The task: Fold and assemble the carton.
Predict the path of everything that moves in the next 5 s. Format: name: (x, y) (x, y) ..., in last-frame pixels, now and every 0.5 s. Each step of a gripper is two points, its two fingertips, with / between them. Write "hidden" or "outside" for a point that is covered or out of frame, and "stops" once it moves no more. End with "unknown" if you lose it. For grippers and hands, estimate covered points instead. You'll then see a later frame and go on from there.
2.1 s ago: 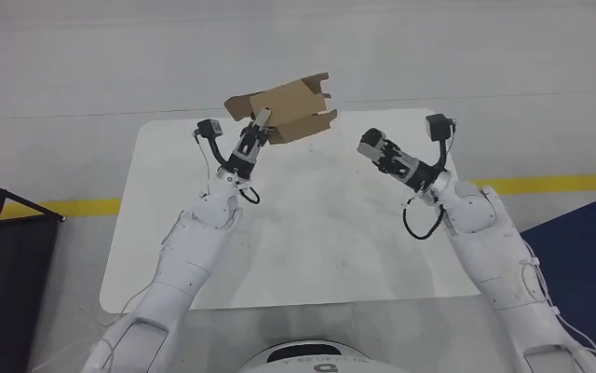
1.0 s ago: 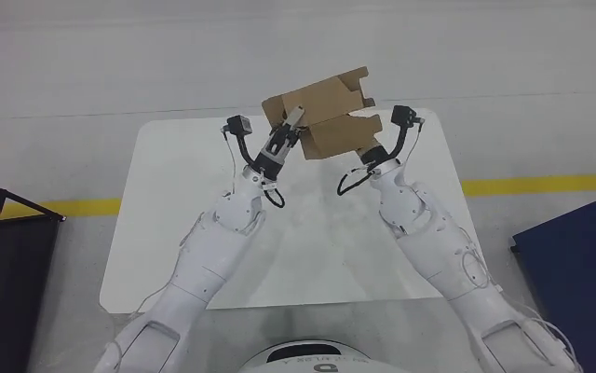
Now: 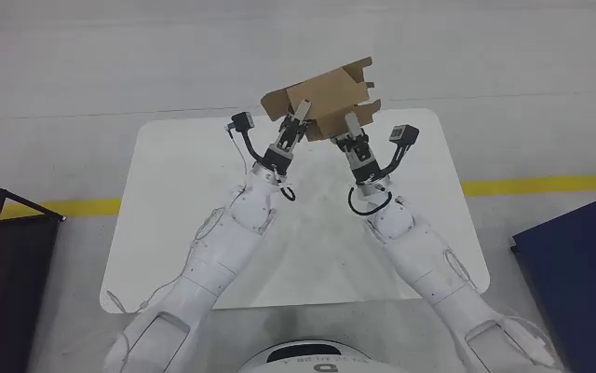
brown cardboard carton: (329, 100) (331, 104) (331, 109) (327, 119) (329, 131) (330, 141) (326, 139) (321, 136) (328, 137) (353, 154) (372, 167)
robot's left gripper: (308, 99)/(308, 99) (313, 110)/(313, 110) (312, 110)/(312, 110) (311, 115)/(311, 115) (313, 125)/(313, 125) (316, 135)/(316, 135) (307, 127)/(307, 127) (303, 125)/(302, 125) (300, 127)/(300, 127) (309, 128)/(309, 128) (368, 187)/(367, 186)
robot's right gripper: (351, 115)/(336, 121) (355, 110)/(339, 113) (363, 115)/(345, 116) (403, 116)/(390, 119) (398, 110)/(412, 121) (367, 143)/(384, 133) (387, 135)/(403, 129) (397, 129)/(410, 126) (433, 117)/(433, 116) (432, 120)/(432, 114) (424, 136)/(431, 114)

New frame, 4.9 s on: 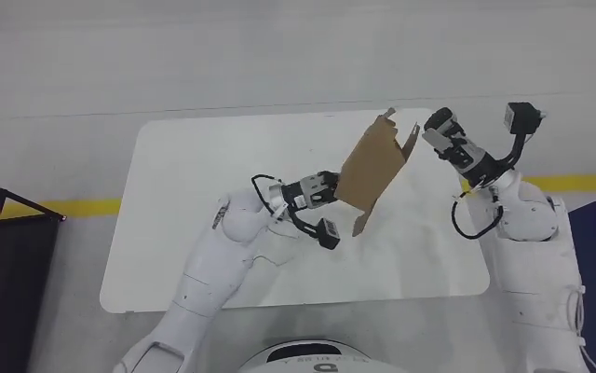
brown cardboard carton: (373, 168) (366, 166) (359, 166) (355, 169) (354, 173) (352, 171) (350, 168) stops
robot's left gripper: (363, 175)/(362, 175) (363, 183)/(363, 183) (357, 181)/(357, 181) (349, 176)/(349, 175) (348, 171)/(348, 171) (342, 167)/(342, 167) stops
robot's right gripper: (427, 135)/(430, 112) (438, 134)/(444, 114) (414, 130)/(439, 113) (397, 145)/(423, 118) (371, 163)/(397, 130) (373, 152)/(401, 119) (391, 139)/(413, 107) (372, 135)/(399, 102) (362, 143)/(393, 104) (362, 139)/(388, 102) (373, 137)/(403, 104)

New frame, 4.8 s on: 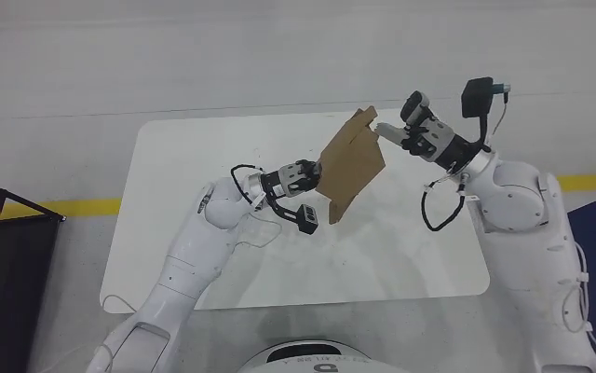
robot's right gripper: (377, 130)/(403, 98) (363, 139)/(397, 101) (347, 131)/(382, 89) (379, 111)/(417, 70) (364, 144)/(401, 104) (378, 124)/(414, 88) (374, 126)/(409, 87) (352, 140)/(389, 101) (381, 129)/(412, 89) (360, 144)/(389, 104) (348, 167)/(376, 120)

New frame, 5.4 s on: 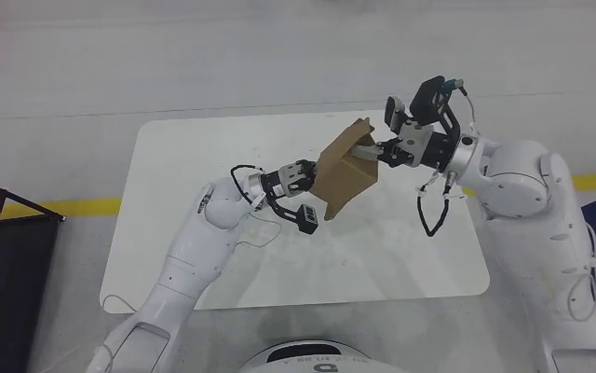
robot's right gripper: (350, 154)/(380, 106) (349, 143)/(361, 118) (352, 131)/(353, 130) (354, 133)/(354, 132) (355, 139)/(357, 136) (354, 148)/(359, 135) (337, 149)/(347, 126) (352, 149)/(359, 133) (351, 161)/(358, 145) (392, 126)/(392, 125) (414, 111)/(414, 111)

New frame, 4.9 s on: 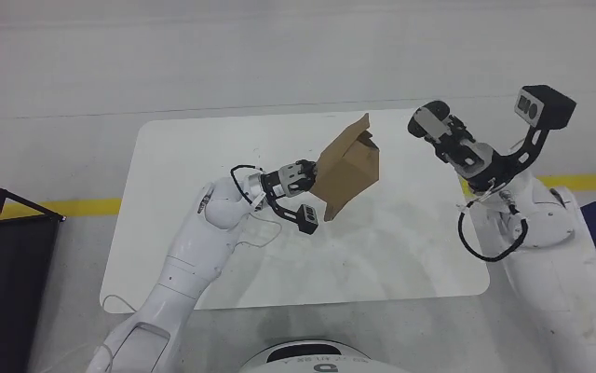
brown cardboard carton: (346, 169) (346, 176) (346, 184) (345, 186) (341, 189) (335, 186) stops
robot's left gripper: (339, 165)/(339, 164) (338, 168)/(337, 168) (336, 177)/(336, 177) (334, 179)/(333, 179) (333, 180)/(333, 180) (329, 177)/(328, 176) stops
robot's right gripper: (417, 109)/(417, 109) (394, 125)/(394, 125) (381, 151)/(381, 151) (361, 159)/(361, 159) (351, 173)/(351, 173) (340, 181)/(340, 181) (347, 166)/(347, 166) (395, 130)/(380, 141) (366, 133)/(380, 142) (354, 156)/(385, 160) (353, 167)/(380, 173)

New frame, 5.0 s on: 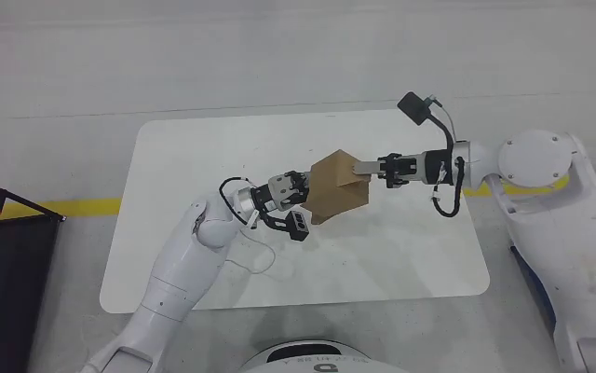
robot's right gripper: (353, 167)/(380, 173) (344, 174)/(366, 183) (346, 176)/(362, 185) (348, 183)/(362, 190) (348, 189)/(362, 194) (348, 188)/(363, 193) (341, 190)/(359, 195) (349, 176)/(366, 184) (366, 168)/(376, 179) (338, 187)/(356, 193) (349, 173)/(365, 183)

